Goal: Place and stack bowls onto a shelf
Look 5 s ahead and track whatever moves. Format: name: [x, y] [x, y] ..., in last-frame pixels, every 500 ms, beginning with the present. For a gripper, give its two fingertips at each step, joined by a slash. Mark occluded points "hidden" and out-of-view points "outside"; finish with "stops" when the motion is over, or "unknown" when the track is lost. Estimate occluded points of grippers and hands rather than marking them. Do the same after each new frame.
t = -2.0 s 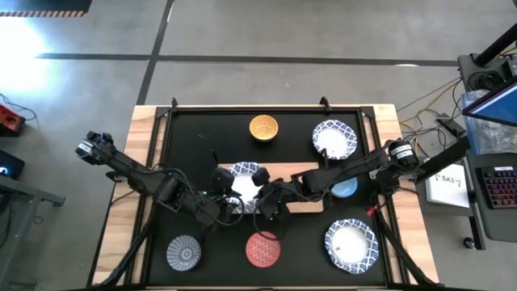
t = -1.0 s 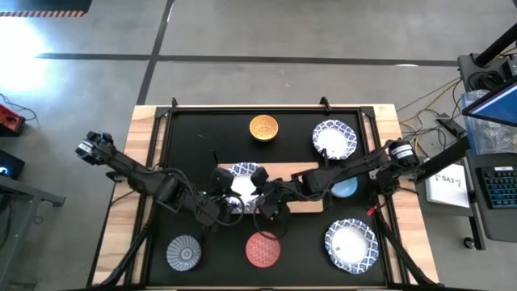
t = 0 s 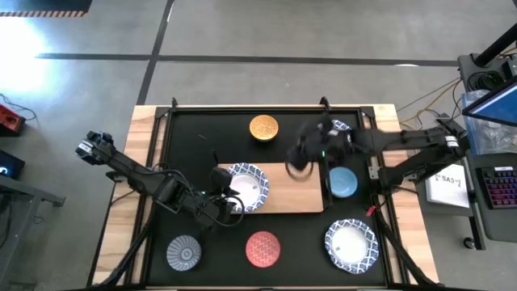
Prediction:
blue and white patterned plate: [334, 140] [334, 140] [334, 140] [334, 140] [334, 140] [334, 140] [334, 140] [336, 142] [334, 142] [324, 139] [307, 130]
left gripper: [231, 200]/[224, 205] [228, 196]/[221, 205] [227, 193]/[220, 204] [227, 191]/[220, 202] [229, 189]/[222, 201] [232, 188]/[225, 200] [233, 188]/[226, 200] [233, 188]/[226, 200] [233, 188]/[226, 200] [234, 187]/[227, 200] [238, 183]/[231, 199]
right gripper: [296, 156]/[300, 167] [318, 131]/[315, 132] [326, 125]/[319, 120] [325, 131]/[315, 123] [325, 134]/[314, 126] [325, 134]/[314, 127] [324, 132]/[317, 127] [326, 132]/[322, 128] [325, 132]/[321, 128] [319, 126]/[315, 122] [309, 115]/[307, 111]

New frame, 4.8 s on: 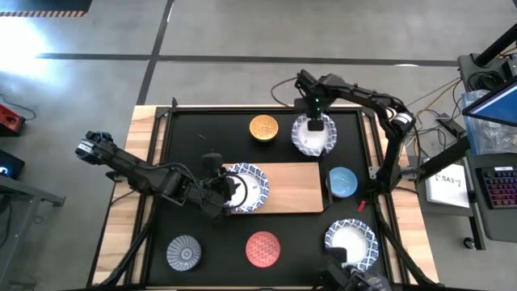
blue and white patterned plate: [313, 134] [298, 123] [273, 117] [255, 115] [247, 112] [244, 115] [243, 122] [247, 131] [251, 136] [255, 151] [242, 181]
left gripper: [235, 187]/[228, 200] [242, 177]/[235, 197] [244, 167]/[237, 188] [243, 159]/[234, 180] [242, 151]/[231, 176] [243, 145]/[233, 166] [244, 140]/[237, 155] [244, 144]/[240, 152] [244, 148]/[240, 152] [241, 157]/[238, 161] [230, 178]/[226, 181]
right gripper: [313, 120]/[310, 116] [303, 108]/[302, 103] [285, 104]/[286, 100] [269, 105]/[273, 102] [262, 105]/[266, 102] [258, 107]/[262, 104] [256, 112]/[260, 110] [258, 117]/[263, 114] [262, 117]/[271, 119] [276, 116]/[286, 123] [289, 129]/[299, 137]

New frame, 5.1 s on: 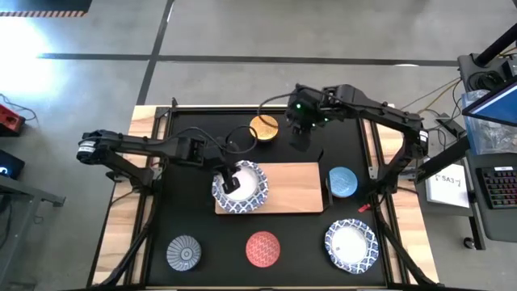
blue and white patterned plate: [351, 246] [351, 246] [351, 246] [351, 246] [351, 246] [351, 246] [351, 246] [352, 246] [352, 246] [347, 251] [339, 259]
left gripper: [227, 183]/[223, 185] [232, 181]/[228, 183] [234, 179]/[230, 181] [231, 178]/[223, 179] [232, 180]/[222, 181] [237, 188]/[223, 190] [238, 196]/[224, 200] [237, 201]/[222, 204] [236, 205]/[220, 208] [231, 211]/[215, 214] [224, 219]/[207, 223]
right gripper: [291, 132]/[301, 140] [300, 154]/[311, 160] [301, 159]/[313, 166] [301, 159]/[313, 166] [309, 186]/[320, 193] [325, 228]/[333, 239] [336, 248]/[332, 261] [340, 254]/[332, 265] [342, 257]/[335, 267] [338, 264]/[333, 271] [330, 272]/[328, 277]

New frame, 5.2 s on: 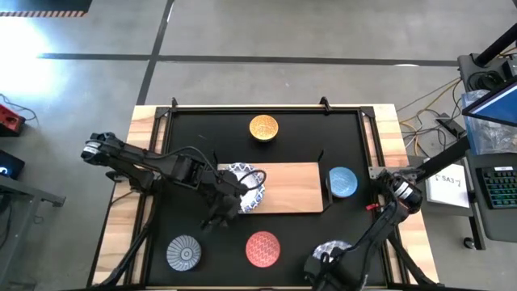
blue and white patterned plate: [335, 263] [305, 261] [275, 260] [259, 245] [253, 240] [252, 238] [253, 237] [254, 236] [255, 226] [251, 189] [242, 186]
left gripper: [221, 222]/[204, 226] [229, 225]/[215, 232] [237, 227]/[226, 238] [238, 225]/[234, 242] [238, 225]/[239, 246] [236, 226]/[236, 242] [234, 228]/[231, 235] [234, 228]/[230, 233] [237, 223]/[233, 227] [234, 197]/[230, 201] [226, 194]/[222, 198]
right gripper: [327, 275]/[326, 280] [311, 272]/[311, 277] [294, 270]/[297, 275] [278, 254]/[282, 258] [272, 247]/[276, 251] [271, 246]/[275, 250] [271, 244]/[275, 248] [269, 240]/[276, 250] [283, 227]/[290, 239] [291, 215]/[299, 229] [293, 213]/[301, 226]

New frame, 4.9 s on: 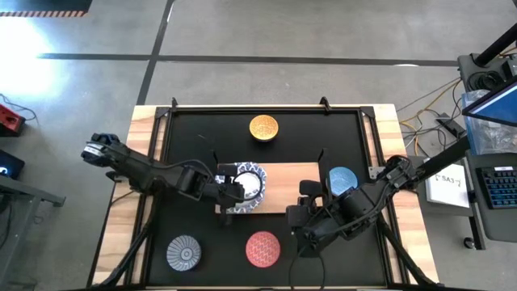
left gripper: [226, 194]/[222, 198] [226, 195]/[221, 199] [229, 197]/[222, 204] [232, 199]/[223, 209] [231, 198]/[222, 209] [230, 198]/[221, 209] [233, 192]/[225, 205] [231, 187]/[224, 200] stops
right gripper: [293, 213]/[301, 226] [293, 213]/[301, 226] [286, 199]/[294, 212] [279, 185]/[287, 197] [275, 162]/[285, 170] [271, 139]/[283, 145] [270, 124]/[282, 133] [269, 128]/[281, 136] [269, 130]/[281, 138] stops

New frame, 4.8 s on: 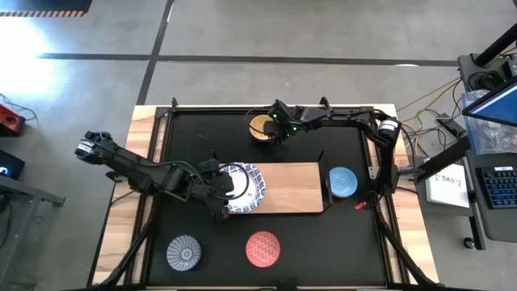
yellow patterned bowl: [263, 128] [264, 128] [266, 128] [272, 128] [280, 137] [286, 168] [293, 182] [296, 185] stops
left gripper: [229, 185]/[222, 199] [229, 185]/[222, 199] [229, 185]/[222, 199] [229, 185]/[222, 199] [229, 185]/[222, 199] [229, 189]/[222, 202] [228, 193]/[220, 206] [228, 196]/[220, 208] stops
right gripper: [270, 133]/[279, 141] [271, 135]/[278, 140] [273, 135]/[277, 139] [277, 137]/[281, 141] [283, 147]/[287, 151] [288, 177]/[291, 182] [292, 192]/[295, 197] [295, 193]/[298, 201] [302, 188]/[307, 199] [316, 182]/[321, 194] [326, 186]/[331, 198]

